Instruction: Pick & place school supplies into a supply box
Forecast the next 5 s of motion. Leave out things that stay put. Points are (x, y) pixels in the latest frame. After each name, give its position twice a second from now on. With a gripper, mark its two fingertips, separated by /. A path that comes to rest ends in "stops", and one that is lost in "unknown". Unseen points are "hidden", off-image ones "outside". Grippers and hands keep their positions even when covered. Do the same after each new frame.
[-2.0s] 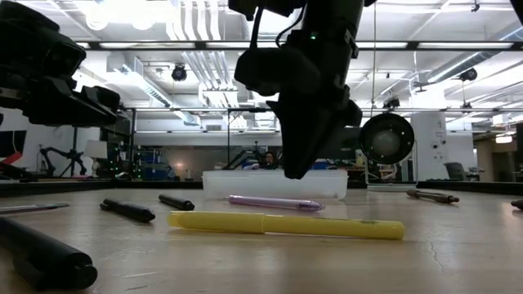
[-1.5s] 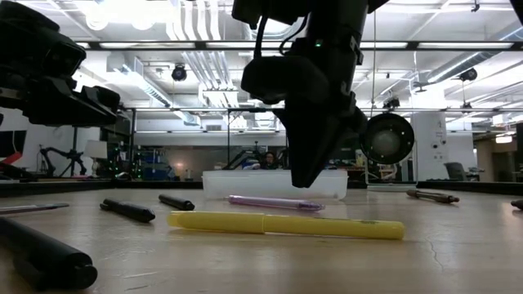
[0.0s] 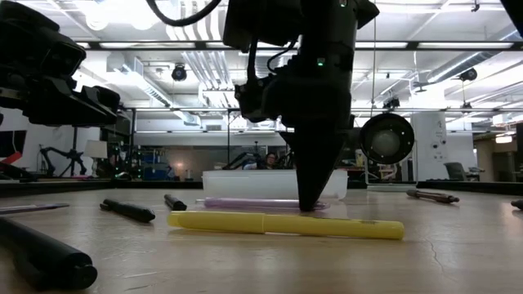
purple pen: (263, 204) (264, 176) (265, 147) (266, 138) (267, 160) (269, 181) (270, 194) stops
robot's right gripper: (309, 207)/(309, 206) (293, 170)/(293, 170) (295, 146)/(295, 146) (298, 134)/(299, 132) (299, 139)/(301, 131) (299, 142)/(301, 136) (311, 150)/(312, 147) (329, 145)/(329, 143) (320, 145)/(321, 147) (307, 152)/(306, 156) (282, 179)/(282, 179)

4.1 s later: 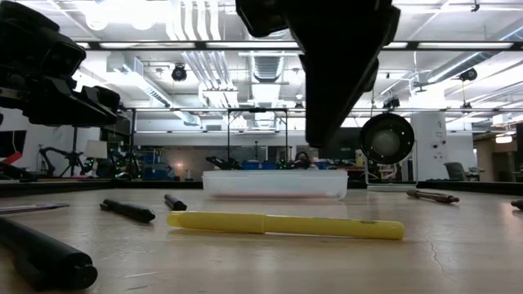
yellow highlighter: (286, 225) (286, 225) (286, 225) (283, 224) (281, 223) (278, 200) (265, 152) (269, 122) (287, 117) (293, 133) hidden
robot's right gripper: (320, 144)/(321, 146) (285, 147)/(286, 151) (281, 187)/(282, 187) (307, 220)/(307, 218) (316, 228)/(315, 227) (314, 203)/(314, 202) (277, 146)/(277, 146) (288, 129)/(288, 129) (295, 122)/(296, 122) (300, 136)/(302, 134) (300, 137)/(302, 134)

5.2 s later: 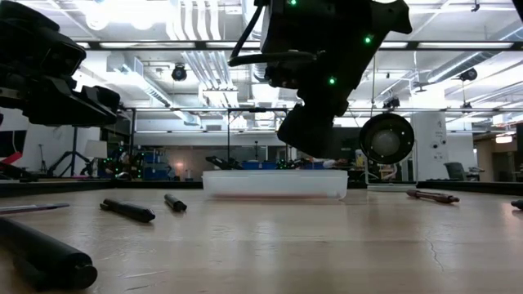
robot's right gripper: (300, 137)/(302, 134) (304, 142)/(305, 140) (324, 150)/(325, 149) (365, 158)/(367, 158) (402, 150)/(405, 149) (430, 169)/(434, 168) (430, 174)/(434, 173) (423, 175)/(427, 175) (421, 182)/(425, 182) (422, 195)/(426, 194) (428, 201)/(433, 200)

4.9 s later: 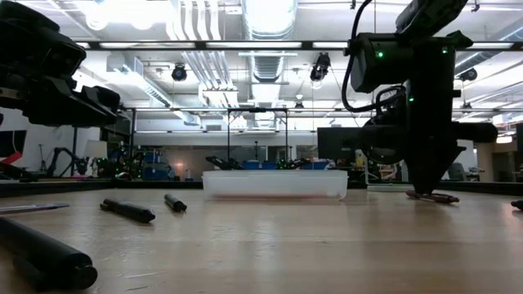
brown pen: (432, 197) (430, 196) (428, 194) (411, 179) (371, 145) (329, 125) (300, 127) (296, 132) (293, 135) hidden hidden
robot's right gripper: (424, 196)/(428, 195) (432, 207)/(436, 206) (431, 203)/(431, 202) (409, 186)/(409, 186) (353, 134)/(353, 134) (332, 121)/(332, 121) (292, 129)/(292, 129) (290, 131)/(290, 131) (288, 136)/(290, 130) (288, 136)/(290, 129) (292, 134)/(293, 129)

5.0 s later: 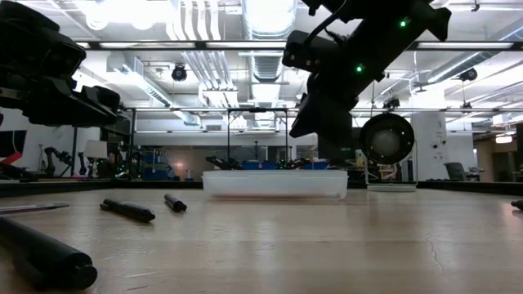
black marker: (520, 205) (520, 205) (520, 205) (520, 205) (520, 205) (518, 206) (514, 207) (507, 203) (463, 181) (382, 147) (322, 142)
robot's right gripper: (292, 134)/(293, 129) (345, 143)/(345, 144) (423, 150)/(428, 151) (496, 169)/(504, 169) outside outside outside outside (481, 186)/(481, 186) (368, 139)/(368, 139) (313, 137)/(313, 137)

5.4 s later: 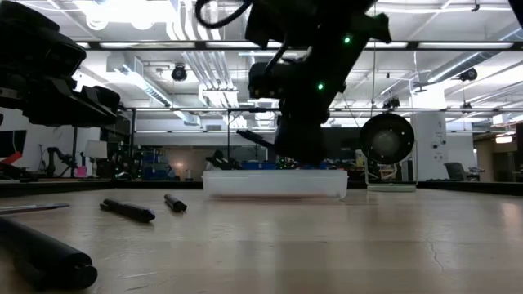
robot's right gripper: (281, 150)/(281, 150) (279, 149)/(279, 147) (279, 151)/(280, 145) (278, 150)/(278, 145) (277, 149)/(278, 144) (278, 171)/(277, 166) (294, 152)/(293, 148) (325, 141)/(324, 138) (355, 121)/(354, 119) (348, 98)/(348, 97) (349, 53)/(347, 56)

